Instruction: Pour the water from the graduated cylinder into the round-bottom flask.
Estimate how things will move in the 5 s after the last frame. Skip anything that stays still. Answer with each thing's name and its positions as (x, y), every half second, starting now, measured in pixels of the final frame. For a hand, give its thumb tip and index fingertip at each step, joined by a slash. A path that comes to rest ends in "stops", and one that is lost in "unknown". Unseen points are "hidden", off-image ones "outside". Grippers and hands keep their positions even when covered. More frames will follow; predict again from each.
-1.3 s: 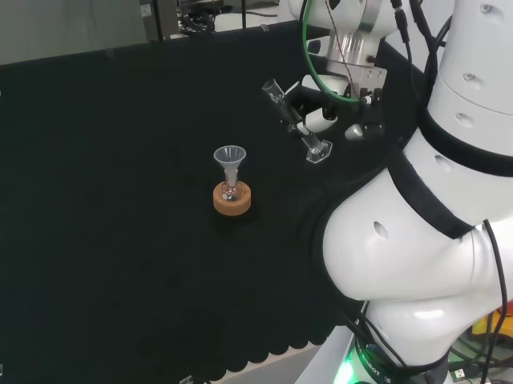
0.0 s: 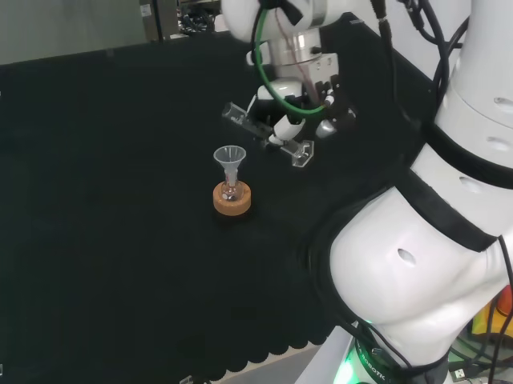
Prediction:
clear graduated cylinder: (267, 133) (285, 147) (293, 150) (293, 149) (291, 149) (289, 150) (281, 150) (278, 148) (278, 145) (279, 144) (282, 142)
robot hand: (265, 143)/(261, 125) (283, 158)/(277, 139) (291, 159)/(285, 142) (291, 159)/(285, 142) (289, 159)/(281, 142) (288, 160)/(278, 144) (280, 159)/(270, 145) (277, 158)/(266, 143) (277, 156)/(265, 141) (278, 155)/(265, 140) (282, 153)/(269, 139)

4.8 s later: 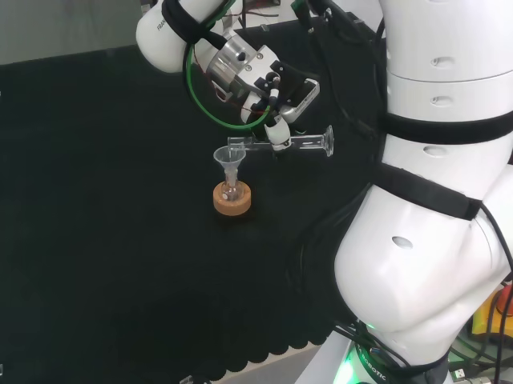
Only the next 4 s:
clear graduated cylinder: (280, 142) (285, 141) (290, 139) (286, 140) (286, 139) (285, 139) (284, 139) (282, 139) (280, 138)
robot hand: (280, 154)/(267, 139) (285, 151)/(272, 138) (290, 149)/(278, 135) (286, 150)/(273, 136) (287, 150)/(273, 136) (285, 150)/(272, 137) (284, 150)/(272, 136) (281, 149)/(271, 134) (278, 149)/(270, 132)

